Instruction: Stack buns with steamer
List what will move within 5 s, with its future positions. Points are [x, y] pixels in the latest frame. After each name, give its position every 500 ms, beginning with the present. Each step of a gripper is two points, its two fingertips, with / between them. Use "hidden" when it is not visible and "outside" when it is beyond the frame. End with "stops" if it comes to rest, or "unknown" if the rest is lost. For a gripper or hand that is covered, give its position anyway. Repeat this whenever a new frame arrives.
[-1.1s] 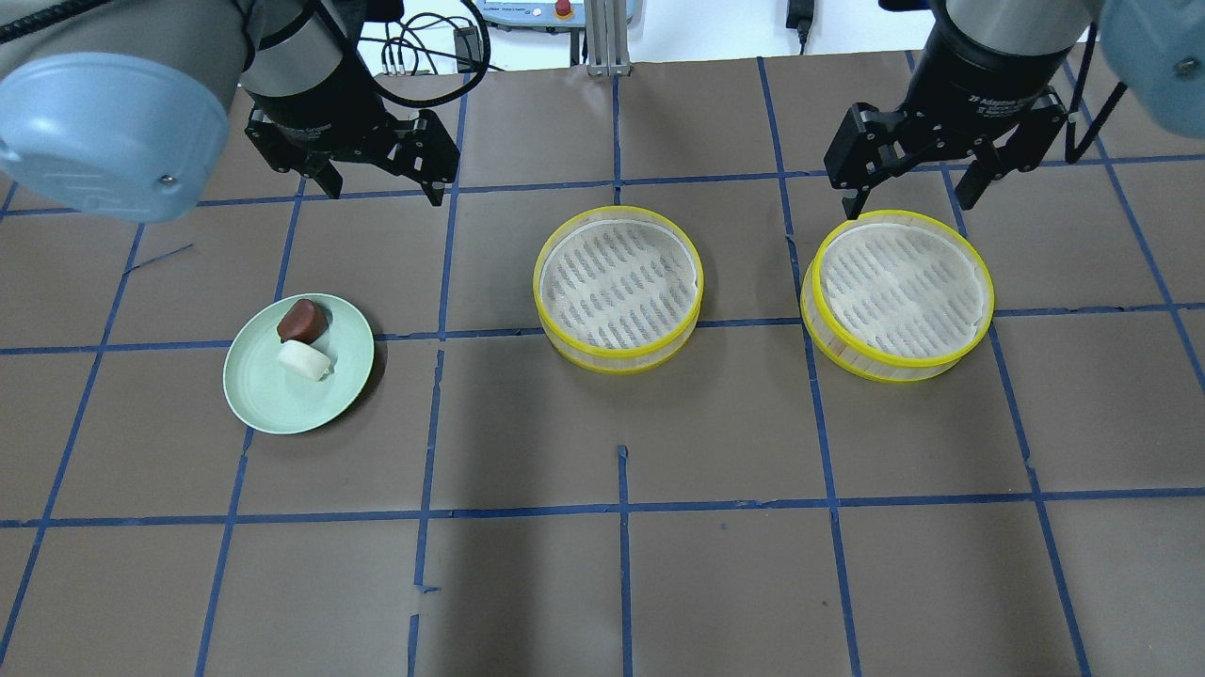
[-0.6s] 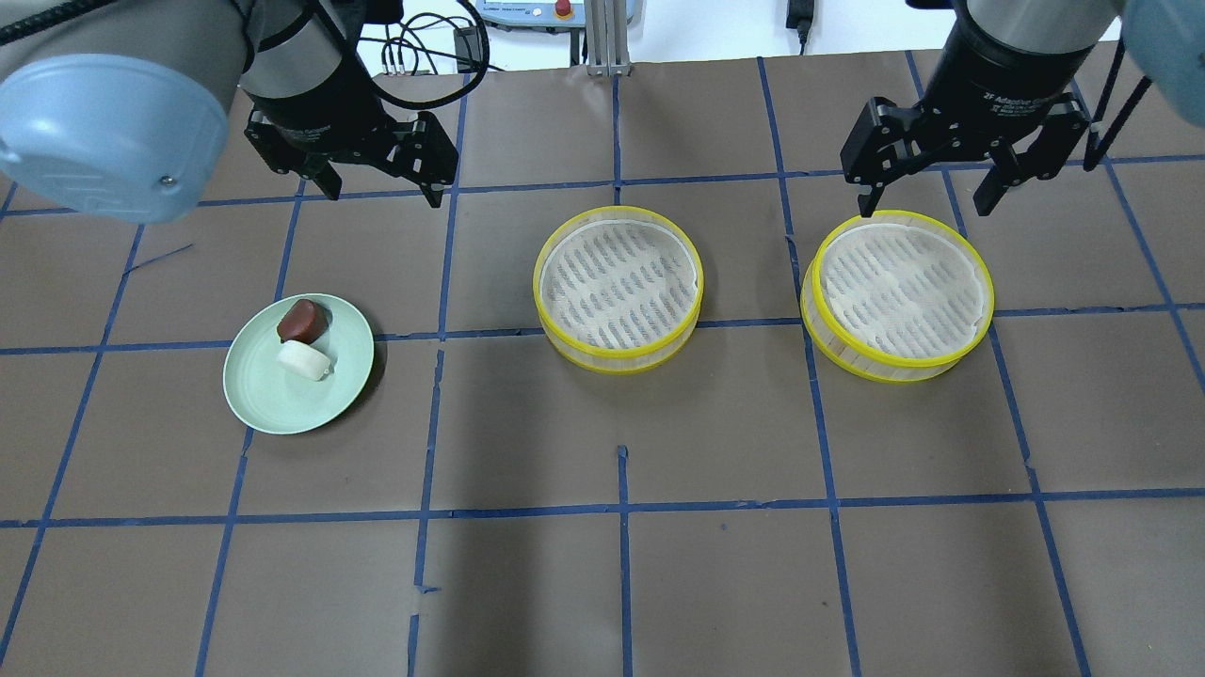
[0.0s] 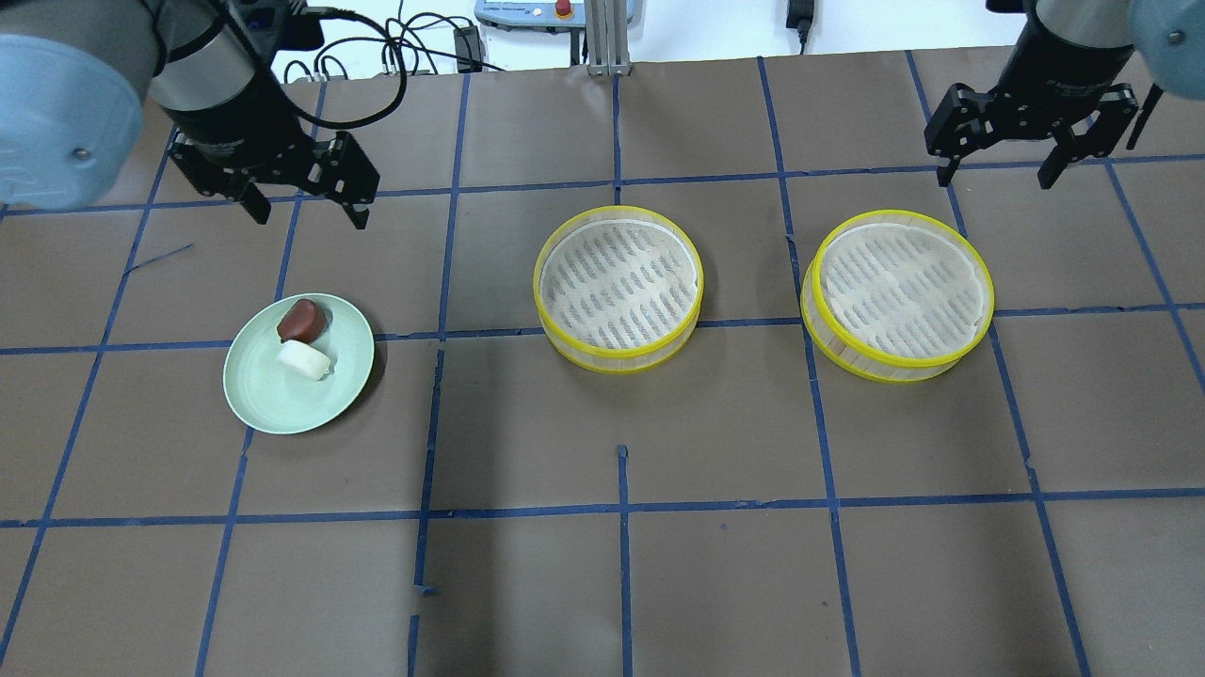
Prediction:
white bun: [305, 361] [305, 361] [304, 358] [303, 355] [371, 314] [526, 255] [585, 270] [607, 314] [612, 316] hidden hidden
brown bun: [301, 322] [301, 322] [302, 319] [303, 317] [312, 327] [332, 365] [337, 376] stops
yellow-rimmed steamer tray: [898, 295] [898, 295] [898, 295] [898, 295] [910, 283] [921, 257] [898, 239] [861, 223] [755, 209] [642, 247] [616, 257]
robot's left gripper: [269, 221]/[359, 225] [211, 312]/[280, 320] [257, 359]/[314, 362] [284, 365]/[310, 364] [337, 308]/[344, 308] [510, 258]/[515, 256] [601, 247]/[621, 236] [501, 263]/[567, 257] [342, 297]/[404, 320] [310, 334]/[357, 359] [328, 362]/[350, 373]
robot's right gripper: [945, 181]/[1038, 183] [987, 212]/[1062, 213] [959, 272]/[1025, 273] [962, 287]/[1007, 286] [985, 284]/[994, 284] [999, 259]/[1005, 259] [995, 233]/[1002, 233] [951, 224]/[958, 224] [844, 222]/[851, 223] [718, 264]/[725, 265] [696, 280]/[703, 281]

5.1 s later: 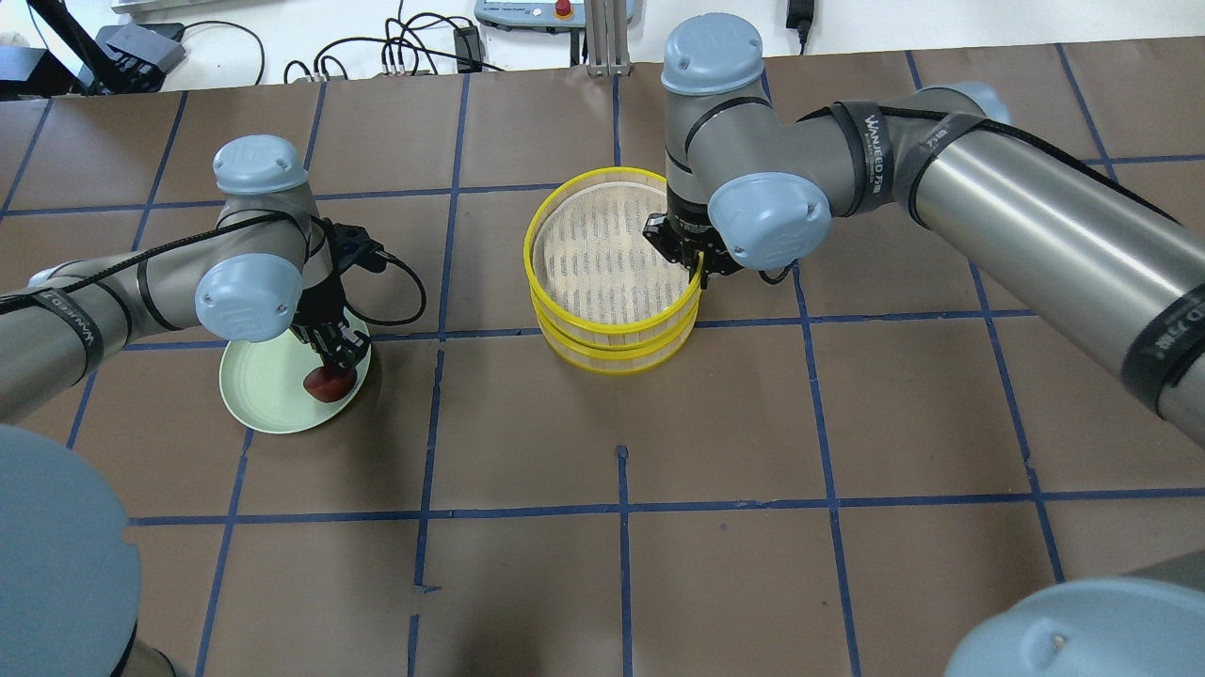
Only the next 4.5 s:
brown bun: [329, 382] [327, 342] [425, 275] [516, 241] [547, 241] [578, 241] [595, 241] stops
robot's left gripper: [333, 367]/[345, 373] [330, 329]/[336, 331] [411, 261]/[418, 260] [556, 200]/[563, 195] [558, 206]/[603, 168] [487, 175]/[556, 129] [358, 191]/[450, 176] [333, 202]/[428, 195] stops
robot's right gripper: [695, 281]/[701, 282] [689, 286]/[695, 288] [692, 291]/[699, 293] [695, 286]/[701, 287] [692, 289]/[703, 292] [671, 271]/[734, 288] [784, 201]/[872, 216] [838, 203]/[952, 207] [843, 210]/[956, 206] [846, 214]/[958, 211]

